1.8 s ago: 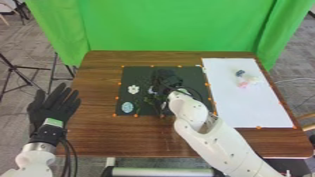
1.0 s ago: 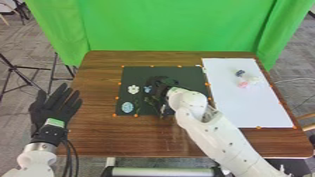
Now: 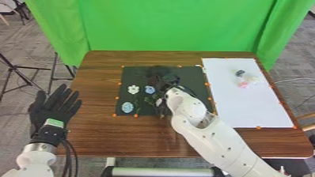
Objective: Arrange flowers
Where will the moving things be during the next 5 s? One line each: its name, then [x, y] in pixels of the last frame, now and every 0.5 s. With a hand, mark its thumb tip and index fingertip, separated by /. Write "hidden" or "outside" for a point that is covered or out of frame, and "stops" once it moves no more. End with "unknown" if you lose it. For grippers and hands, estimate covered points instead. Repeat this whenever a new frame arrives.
pink flower: [243, 85] [243, 85] [243, 85] [243, 85] [243, 85] [243, 85] hidden hidden hidden [196, 80] [181, 85]
left hand: [41, 91]/[64, 85] [42, 92]/[65, 85] [42, 92]/[65, 85] [42, 92]/[65, 85] [37, 92]/[61, 85] [23, 90]/[51, 82] [24, 91]/[51, 83] [26, 91]/[52, 83] [28, 92]/[54, 84] [32, 92]/[57, 84] [34, 91]/[59, 83]
right hand: [154, 87]/[148, 79] [155, 90]/[150, 84] [156, 93]/[151, 87] [157, 90]/[151, 80] [178, 83]/[174, 68] [228, 80]/[233, 67] [235, 85]/[238, 77] [242, 91]/[242, 86] [235, 93]/[233, 89] [198, 82]/[194, 77] [183, 87]/[179, 82]

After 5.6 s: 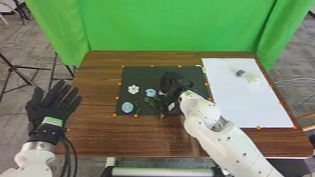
large cream flower: [253, 79] [253, 79] [253, 79] [253, 79] [253, 79] [253, 79] [253, 79] [249, 80] [234, 81] [211, 83] [189, 84]
right hand: [164, 92]/[160, 88] [163, 93]/[159, 84] [163, 93]/[159, 85] [164, 89]/[161, 79] [200, 80]/[201, 70] [236, 84]/[240, 73] [251, 86]/[254, 78] [247, 85]/[250, 78] [232, 85]/[234, 77] [211, 86]/[211, 78] [190, 87]/[187, 78]

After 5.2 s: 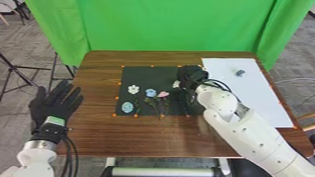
dark grey flower: [240, 73] hidden hidden hidden hidden hidden hidden hidden [193, 94] [192, 95] [191, 97]
left hand: [42, 88]/[65, 81] [40, 88]/[64, 81] [37, 88]/[62, 81] [37, 89]/[62, 81] [46, 89]/[69, 82] [49, 88]/[71, 81] [47, 88]/[70, 81] [47, 86]/[69, 79] [47, 84]/[70, 77] [45, 84]/[69, 77] [43, 85]/[68, 77]
right hand: [182, 87]/[178, 79] [198, 82]/[190, 73] [214, 77]/[201, 67] [228, 73]/[213, 65] [232, 76]/[227, 72] [235, 79]/[236, 74] [233, 83]/[232, 78] [212, 91]/[210, 85] [194, 98]/[192, 90] [193, 100]/[190, 90] [191, 99]/[191, 86]

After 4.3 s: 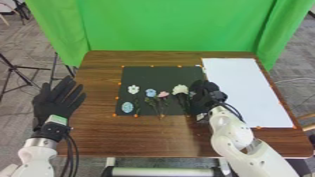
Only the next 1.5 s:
left hand: [46, 84]/[69, 77] [44, 85]/[68, 78] [43, 85]/[67, 77] [35, 82]/[60, 73]
right hand: [193, 99]/[190, 90] [192, 101]/[190, 89] [190, 97]/[194, 80] [214, 74]/[215, 58]

